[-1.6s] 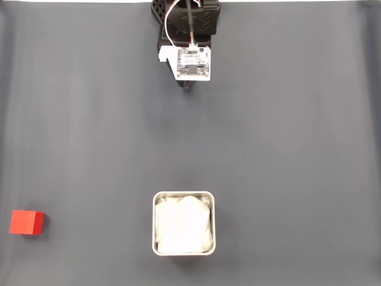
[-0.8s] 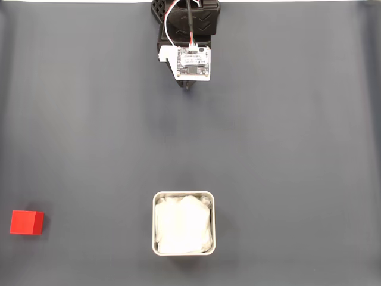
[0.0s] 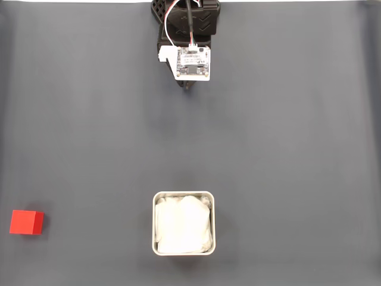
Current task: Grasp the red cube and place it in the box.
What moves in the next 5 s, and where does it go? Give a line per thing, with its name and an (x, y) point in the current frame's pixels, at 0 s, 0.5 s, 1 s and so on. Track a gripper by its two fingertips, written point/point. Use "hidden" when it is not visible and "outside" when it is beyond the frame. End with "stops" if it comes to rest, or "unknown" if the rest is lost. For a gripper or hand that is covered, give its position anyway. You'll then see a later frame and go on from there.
black robot gripper: (182, 86)/(188, 89) (182, 94)/(190, 95) (177, 102)/(186, 102) (146, 108)/(155, 111) (111, 122)/(124, 130) (76, 136)/(93, 150) (44, 151)/(68, 169) (27, 164)/(63, 191) (17, 178)/(60, 208) (12, 193)/(57, 223) (6, 201)/(50, 232)

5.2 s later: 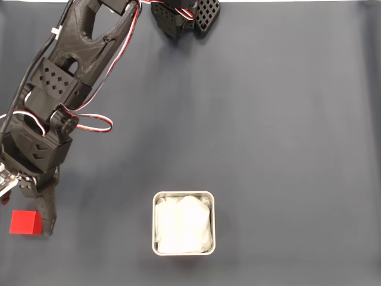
red cube: (27, 222) (27, 222) (27, 222) (27, 222) (28, 224) (32, 227) (31, 227) (30, 228) (34, 228) (45, 234) (67, 240)
black robot gripper: (4, 204)/(48, 236) (2, 207)/(46, 239) (7, 209)/(52, 239) (10, 211)/(54, 240) (12, 215)/(57, 246) (17, 220)/(62, 251) (17, 223)/(49, 246) (17, 225)/(40, 242) (21, 226)/(45, 243) (32, 235)/(57, 250) (53, 242)/(81, 255)

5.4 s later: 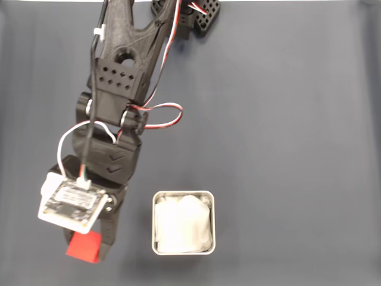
red cube: (85, 245) (132, 233) (169, 221) (186, 218) (187, 221) (187, 221) (187, 219) (187, 218) (183, 218) (177, 219) (177, 219)
black robot gripper: (70, 247)/(101, 259) (116, 237)/(149, 246) (154, 226)/(187, 231) (170, 224)/(203, 227) (171, 226)/(204, 230) (171, 226)/(204, 230) (171, 224)/(204, 227) (171, 223)/(204, 226) (171, 222)/(219, 220) (170, 221)/(243, 212) (166, 221)/(229, 215)

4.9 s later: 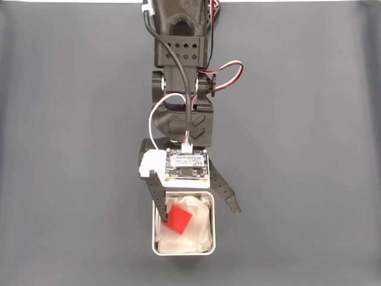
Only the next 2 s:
black robot gripper: (166, 222)/(239, 214) (166, 218)/(188, 219) (182, 155)/(190, 155) (183, 111)/(190, 113) (184, 87)/(189, 89)

